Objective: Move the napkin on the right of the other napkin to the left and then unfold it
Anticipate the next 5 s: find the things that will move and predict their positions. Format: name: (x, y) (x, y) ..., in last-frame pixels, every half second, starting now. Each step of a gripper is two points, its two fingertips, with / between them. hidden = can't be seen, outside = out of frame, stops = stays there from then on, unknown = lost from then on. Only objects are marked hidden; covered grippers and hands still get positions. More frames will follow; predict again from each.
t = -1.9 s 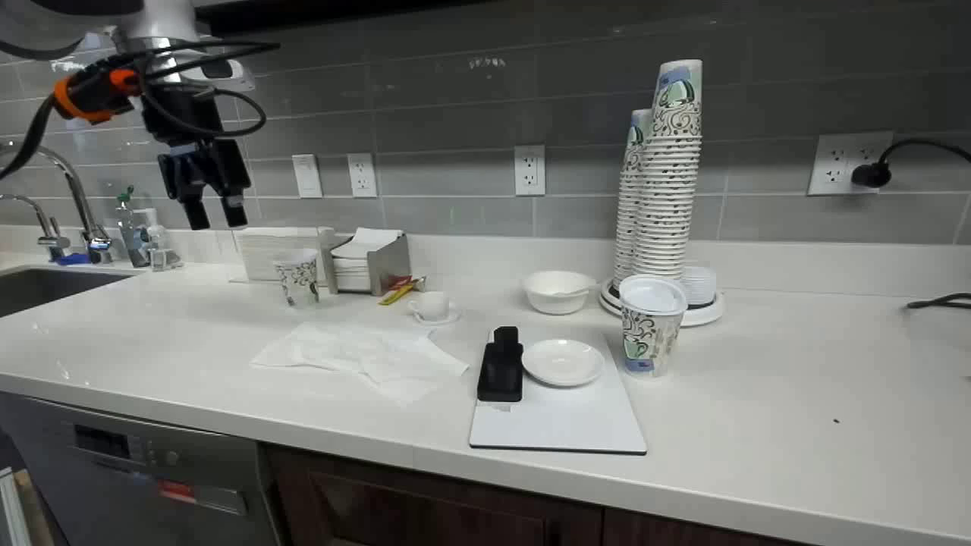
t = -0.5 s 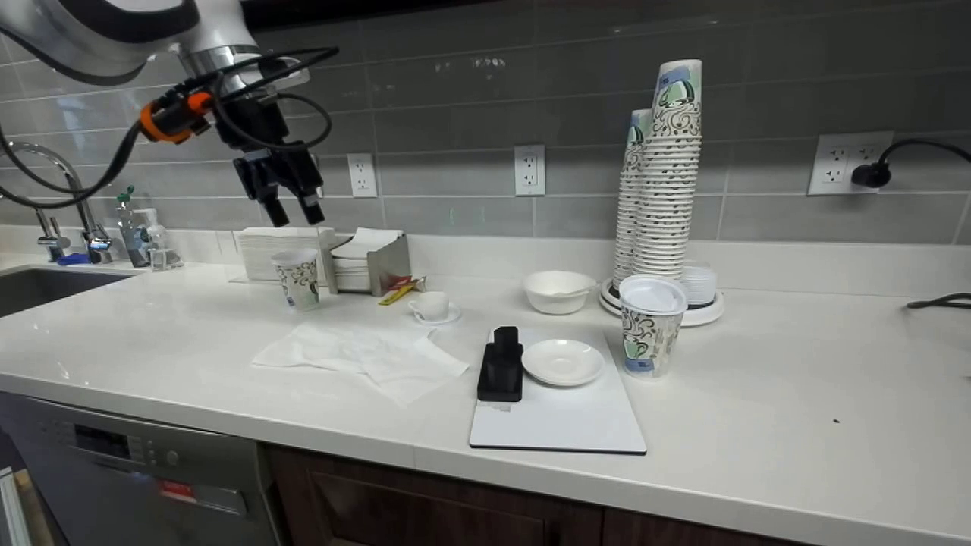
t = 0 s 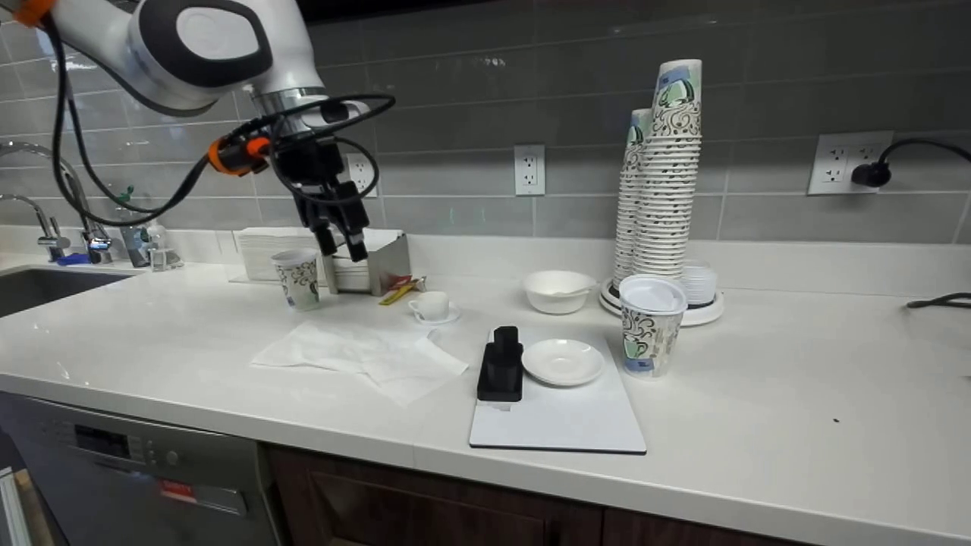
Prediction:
white paper napkin: (410, 367) (410, 367) (410, 367) (410, 367) (410, 367) (410, 367) (410, 367) (410, 367) (405, 365) (387, 357) (370, 349)
gripper: (359, 259)/(332, 255) (415, 281)/(389, 271) (417, 283)/(391, 273) (421, 322)/(395, 309) (426, 337)/(409, 326) (425, 344)/(417, 337) (426, 342)/(422, 339) (425, 341)/(424, 340) (423, 336)/(423, 336) (393, 319)/(393, 319) (355, 313)/(354, 313)

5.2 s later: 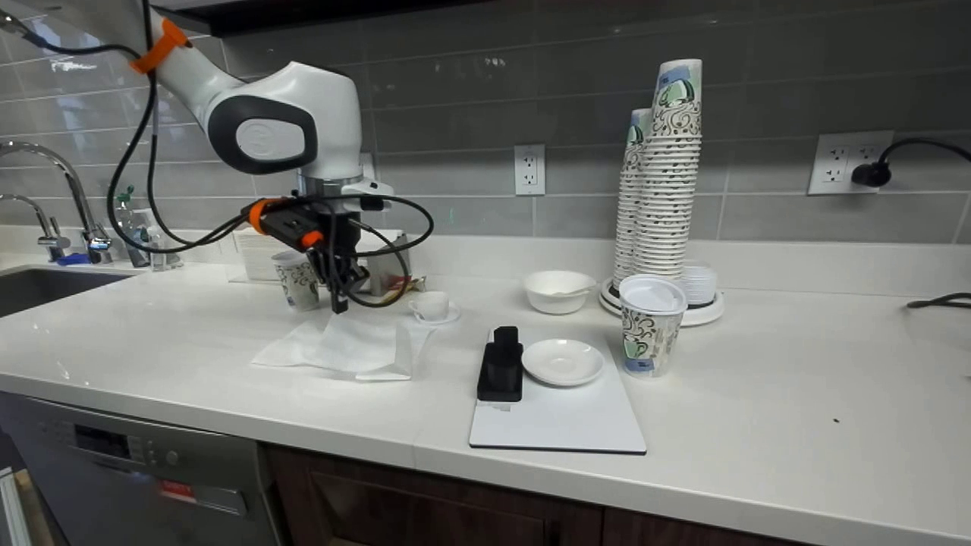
white paper napkin: (363, 346) (335, 348) (307, 350) (289, 355) stops
gripper: (341, 312)/(341, 312) (287, 295)/(287, 294) (269, 294)/(268, 293) (276, 320)/(258, 305) (268, 311)/(235, 278) (332, 312)/(294, 293) (332, 342)/(310, 336) (310, 346)/(308, 346) (297, 338)/(297, 338) (300, 335)/(300, 335) (303, 349)/(303, 349)

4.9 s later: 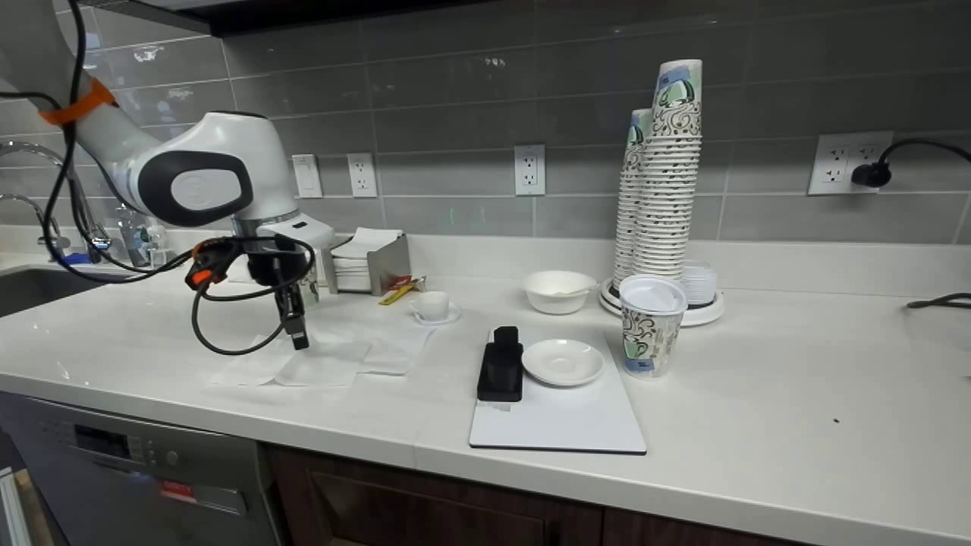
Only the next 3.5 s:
gripper: (303, 347)/(303, 347) (302, 364)/(302, 364) (301, 364)/(301, 364) (301, 362)/(301, 362) (293, 334)/(292, 334) (283, 322)/(277, 320) (312, 278)/(277, 286) (324, 247)/(271, 262)

